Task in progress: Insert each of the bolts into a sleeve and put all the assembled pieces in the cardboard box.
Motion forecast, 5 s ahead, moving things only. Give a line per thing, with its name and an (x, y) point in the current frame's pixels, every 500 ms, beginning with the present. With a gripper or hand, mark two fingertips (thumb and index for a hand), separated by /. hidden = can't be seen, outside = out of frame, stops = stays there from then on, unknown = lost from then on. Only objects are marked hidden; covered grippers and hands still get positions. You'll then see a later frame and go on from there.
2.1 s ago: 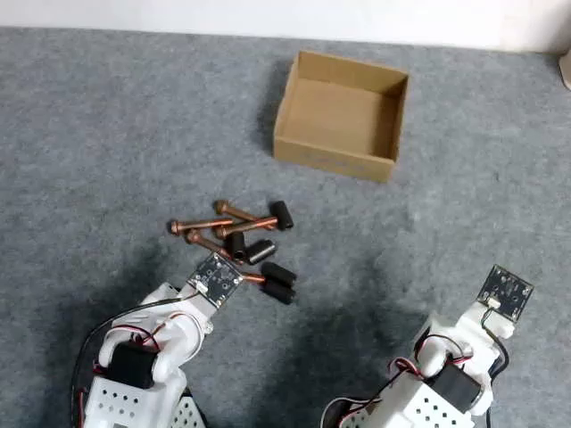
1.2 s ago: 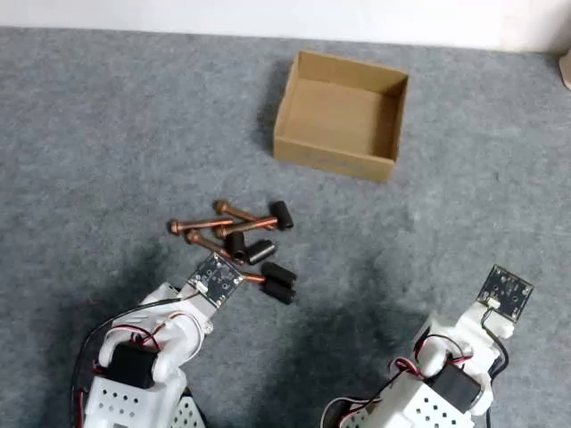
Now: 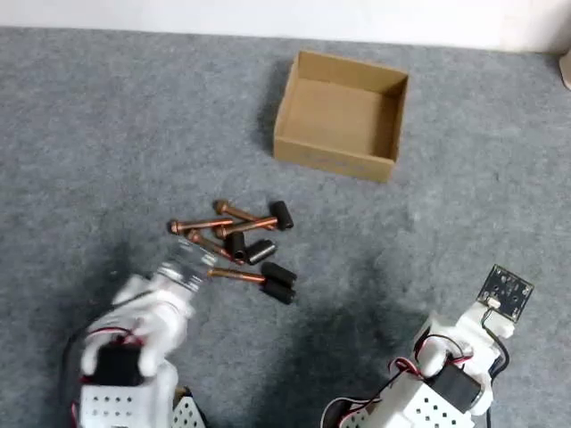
black sleeve: (278, 292) (278, 292) (278, 292) (278, 292) (278, 292) (277, 295) (270, 309) stops
left gripper: (157, 275)/(163, 277) (116, 216)/(124, 222) (127, 197)/(143, 202) (128, 195)/(154, 196) (127, 204)/(160, 202) (123, 205)/(155, 202) (123, 205)/(155, 202) (123, 205)/(155, 202) (131, 206)/(162, 204) (165, 205)/(195, 204) (202, 206)/(230, 200)
right gripper: (458, 319)/(464, 324) (452, 303)/(466, 307) (406, 282)/(427, 284) (334, 264)/(359, 256) (270, 265)/(296, 244) (270, 285)/(292, 261) (271, 289)/(287, 266) (272, 282)/(285, 265) (280, 265)/(295, 252) (296, 248)/(312, 238) (306, 238)/(324, 230)

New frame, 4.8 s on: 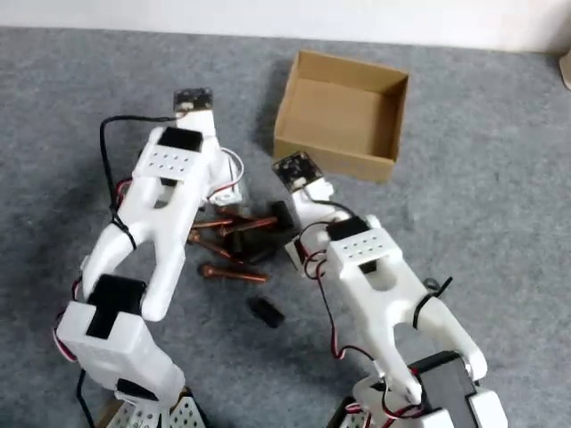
copper bolt: (244, 215) (245, 214) (246, 212) (247, 213) (248, 213) (237, 217) (222, 208) (217, 186) (211, 173) (224, 178) (248, 193)
copper bolt: (247, 226) (247, 229) (247, 231) (247, 233) (247, 234) (243, 247) (242, 249) (242, 249) (242, 249) (242, 249) hidden
copper bolt: (215, 247) (215, 249) (214, 251) (214, 252) (214, 253) (206, 262) (205, 263) hidden hidden hidden hidden
copper bolt: (233, 275) (233, 275) (233, 275) (233, 275) (233, 275) (228, 288) stops
black sleeve: hidden hidden hidden hidden hidden hidden (314, 215) (299, 217) (288, 217) (279, 220) (273, 229)
black sleeve: (235, 245) (234, 246) (234, 247) (234, 247) (234, 248) (233, 261) (235, 262) (235, 262) (235, 262) (235, 262) hidden
black sleeve: (260, 251) (260, 251) (260, 251) (260, 251) (260, 251) (254, 272) (254, 274) (254, 274) (254, 274) (254, 274) hidden
left gripper: (198, 203)/(227, 201) (209, 209)/(234, 199) (219, 215)/(240, 198) (227, 212)/(241, 198) (232, 209)/(241, 199) (227, 212)/(238, 207) (216, 201)/(228, 201) (211, 182)/(224, 180) (203, 169)/(221, 163) (214, 172)/(235, 166) (237, 187)/(257, 184)
right gripper: (305, 243)/(322, 234) (308, 232)/(327, 225) (312, 221)/(331, 216) (313, 216)/(333, 211) (314, 213)/(334, 208) (313, 213)/(332, 207) (305, 212)/(324, 206) (285, 217)/(306, 209) (274, 217)/(295, 207) (266, 221)/(285, 208) (259, 233)/(274, 214)

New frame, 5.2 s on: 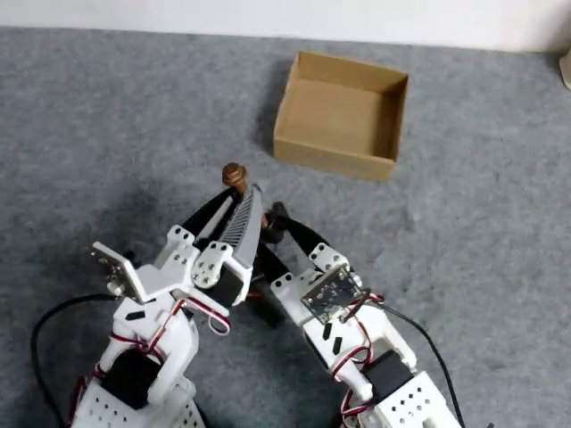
copper bolt: (247, 194) (264, 206) (269, 216) (277, 226) (284, 229) (305, 223) (344, 164) (359, 106) (359, 109) (359, 112) hidden
black sleeve: (272, 229) (275, 228) (276, 227) (277, 226) (283, 227) (303, 220) (343, 162) (357, 102) hidden hidden hidden
left gripper: (236, 188)/(256, 185) (251, 199)/(271, 197) (250, 204)/(284, 208) (242, 202)/(296, 216) (216, 195)/(263, 202) (179, 198)/(211, 198) (168, 208)/(198, 212) (177, 212)/(204, 216) stops
right gripper: (259, 234)/(274, 215) (262, 235)/(282, 216) (264, 232)/(285, 216) (264, 229)/(287, 215) (271, 231)/(292, 217) (291, 224)/(312, 213) (333, 165)/(352, 158) (350, 105)/(368, 99) (351, 109)/(369, 103) (351, 113)/(370, 108) (352, 116)/(374, 110)
human hand on the right: outside outside outside outside outside outside outside (409, 412)/(429, 381) (405, 418)/(421, 388) (400, 423)/(414, 396) (396, 425)/(413, 402)

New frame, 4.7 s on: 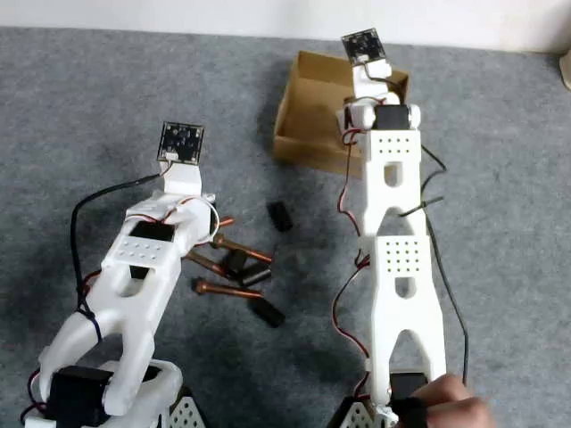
copper bolt: (360, 113) hidden hidden hidden hidden hidden hidden (381, 139) stops
left gripper: (177, 212)/(204, 216) (177, 212)/(204, 216) (177, 212)/(204, 216) (177, 212)/(204, 216) (177, 212)/(204, 216) (177, 212)/(204, 216) (177, 212)/(204, 216) (177, 212)/(204, 216) (150, 204)/(180, 201) (117, 205)/(151, 199) (115, 212)/(149, 206)
right gripper: (352, 115)/(370, 110) (353, 116)/(376, 110) (354, 118)/(382, 110) (354, 93)/(388, 87) (354, 68)/(395, 65) (353, 44)/(401, 43) (367, 35)/(417, 38) (374, 104)/(425, 102) (352, 211)/(392, 201) (293, 243)/(323, 227) (269, 228)/(298, 212)

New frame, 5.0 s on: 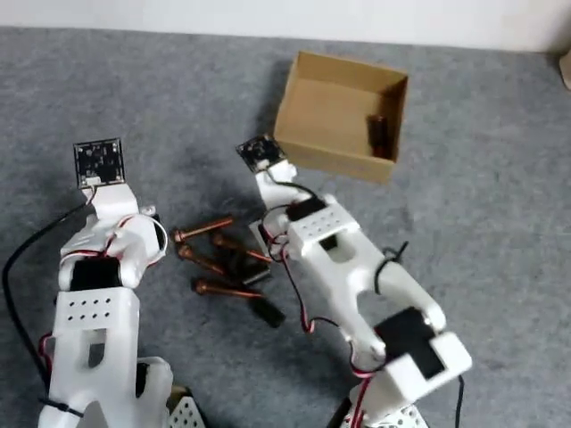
copper bolt: (203, 228) (203, 228) (203, 228) (203, 228) (203, 228) (203, 228) (203, 228) (204, 230) (198, 228) (189, 223) (174, 205)
copper bolt: (242, 249) (242, 249) (242, 249) (242, 249) (242, 249) (242, 249) (242, 249) (242, 249) (236, 255) (226, 265) (220, 271)
copper bolt: (205, 263) (205, 263) (205, 263) (205, 263) (205, 263) (205, 263) (205, 263) (203, 269) (200, 281) (196, 294) (194, 301)
copper bolt: (227, 290) (227, 290) (227, 290) (227, 290) (227, 290) (227, 290) (227, 290) (227, 290) (227, 295) (226, 303) (226, 309)
black sleeve: hidden hidden hidden (332, 228) (334, 234) (336, 240) stops
black sleeve: (235, 262) (235, 262) (235, 262) (235, 262) (235, 262) (235, 262) (235, 262) (234, 263) (233, 270) (232, 280) (232, 285)
left gripper: (115, 212)/(149, 206) (115, 212)/(149, 206) (137, 217)/(169, 207) (159, 221)/(188, 208) (170, 229)/(195, 210) (171, 235)/(194, 211) (172, 236)/(195, 213) (178, 245)/(196, 219) (180, 240)/(195, 220) (178, 224)/(191, 215) (167, 200)/(180, 199)
right gripper: (269, 228)/(298, 212) (266, 221)/(293, 208) (290, 227)/(314, 217) (314, 232)/(336, 226) (326, 240)/(346, 235) (327, 246)/(348, 241) stops

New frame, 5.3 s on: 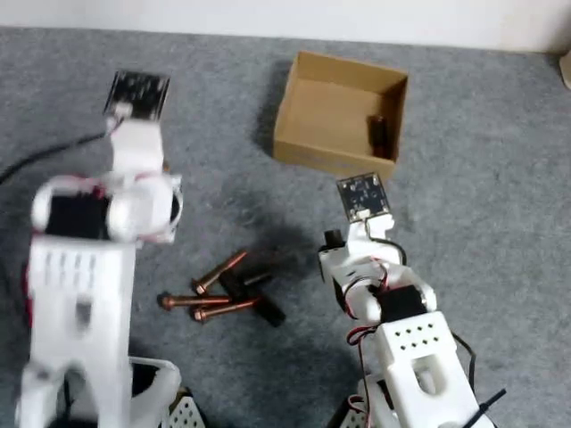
copper bolt: (161, 185) (178, 206) (245, 196) (280, 222) (267, 220) (269, 225) (273, 227) (269, 221) (261, 210) (272, 215) (271, 215)
black sleeve: (335, 243) (315, 246) (300, 253) (299, 253) (298, 252) (295, 257) (292, 261) (294, 256) (294, 251) (297, 250) (298, 248)
left gripper: (153, 179)/(168, 178) (174, 202)/(190, 200) (238, 194)/(256, 188) (271, 219)/(290, 217) (258, 216)/(277, 213) (261, 221)/(280, 218) (264, 222)/(284, 220) (260, 215)/(280, 213) (252, 203)/(272, 201) (262, 209)/(282, 207) (261, 209)/(282, 206)
right gripper: (326, 249)/(346, 243) (303, 251)/(325, 241) (290, 258)/(309, 246) (288, 259)/(308, 247) (288, 258)/(307, 246) (284, 263)/(302, 246) (280, 267)/(299, 247) (282, 261)/(301, 242) (282, 254)/(301, 239) (283, 253)/(303, 237) (284, 251)/(304, 235)

